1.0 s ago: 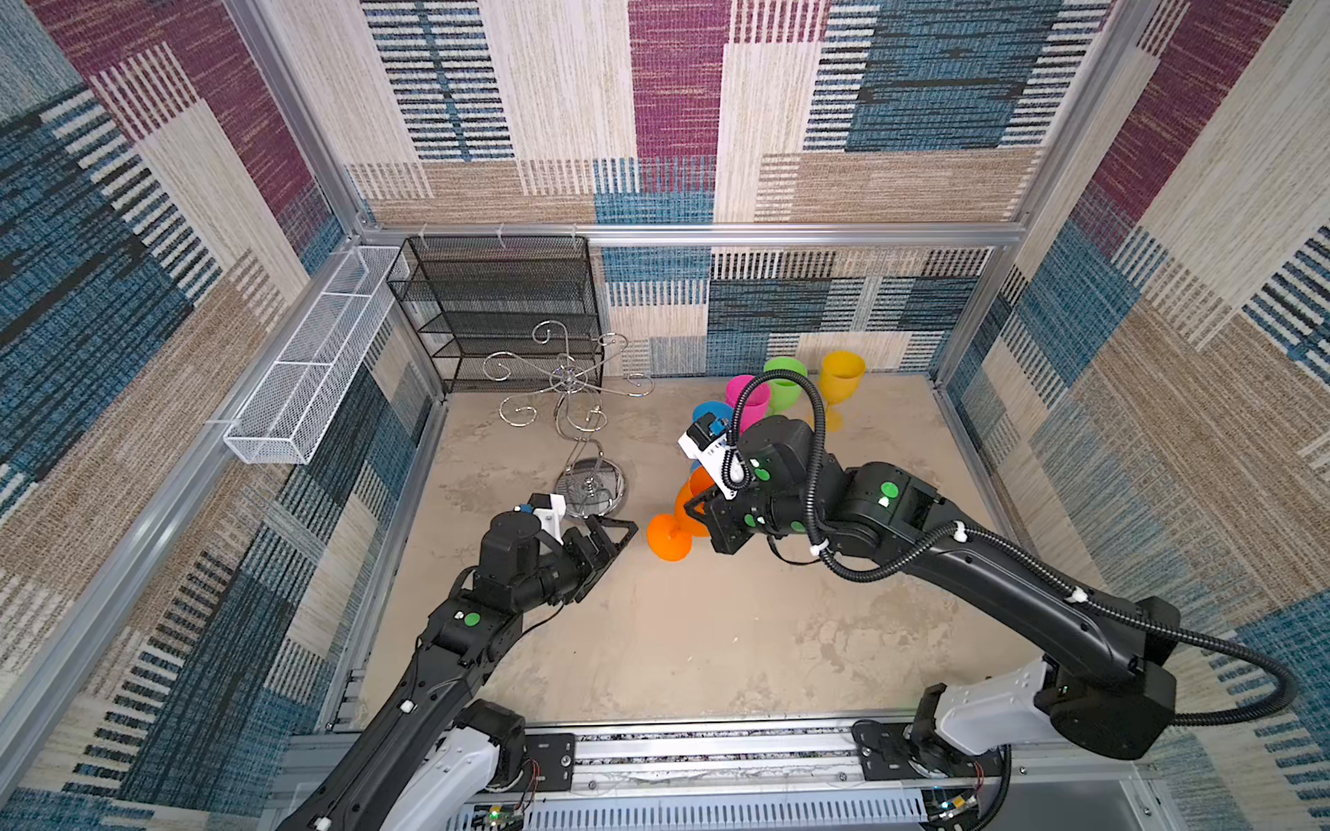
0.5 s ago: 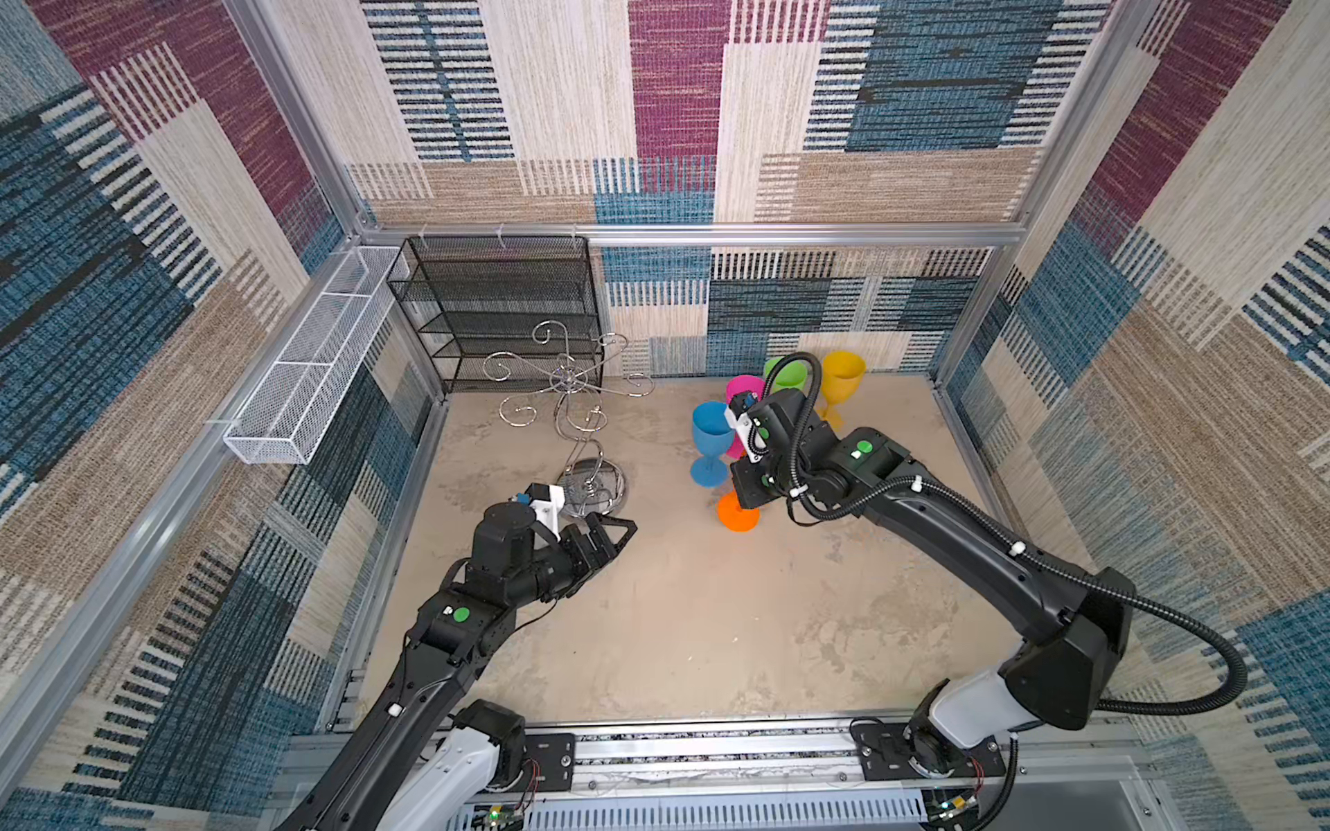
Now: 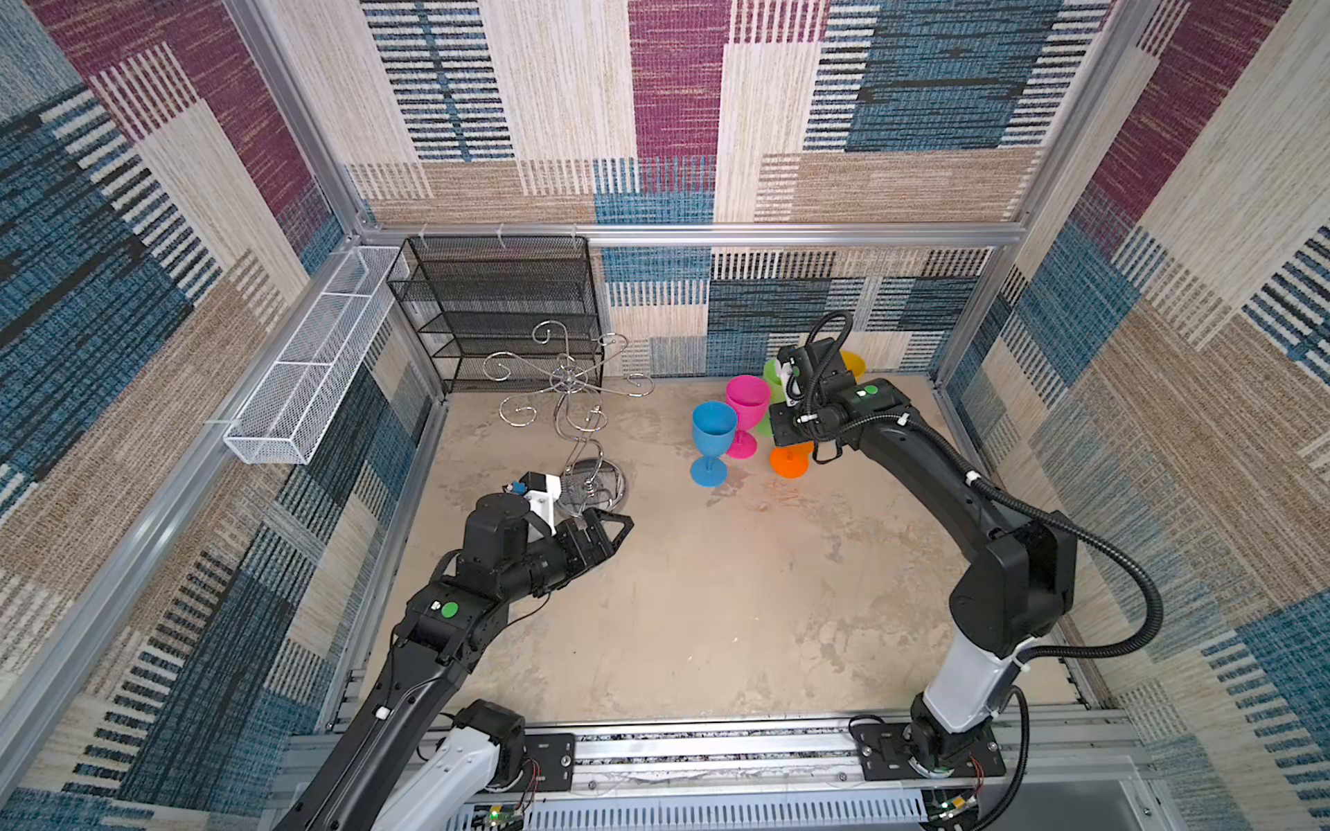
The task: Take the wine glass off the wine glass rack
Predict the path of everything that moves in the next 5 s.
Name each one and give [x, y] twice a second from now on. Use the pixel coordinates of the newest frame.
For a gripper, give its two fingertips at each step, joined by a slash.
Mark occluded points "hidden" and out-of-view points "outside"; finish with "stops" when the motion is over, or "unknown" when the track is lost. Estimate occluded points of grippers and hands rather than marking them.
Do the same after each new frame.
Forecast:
robot's left gripper: [596, 546]/[631, 522] [597, 546]/[633, 522] [597, 541]/[635, 519] [590, 534]/[630, 511] [553, 512]/[603, 495] [481, 525]/[539, 499] [463, 545]/[516, 507] [464, 552]/[505, 509] [476, 506]/[522, 478] [490, 501]/[541, 495] [501, 503]/[553, 500]
robot's right gripper: [782, 424]/[784, 423] [785, 418]/[787, 418] [776, 423]/[778, 422] [766, 408]/[799, 401] [786, 377]/[840, 366] [841, 426]/[902, 429] [887, 470]/[946, 490] [909, 480]/[964, 506] [897, 479]/[951, 501] [880, 467]/[932, 482] [877, 474]/[930, 486]

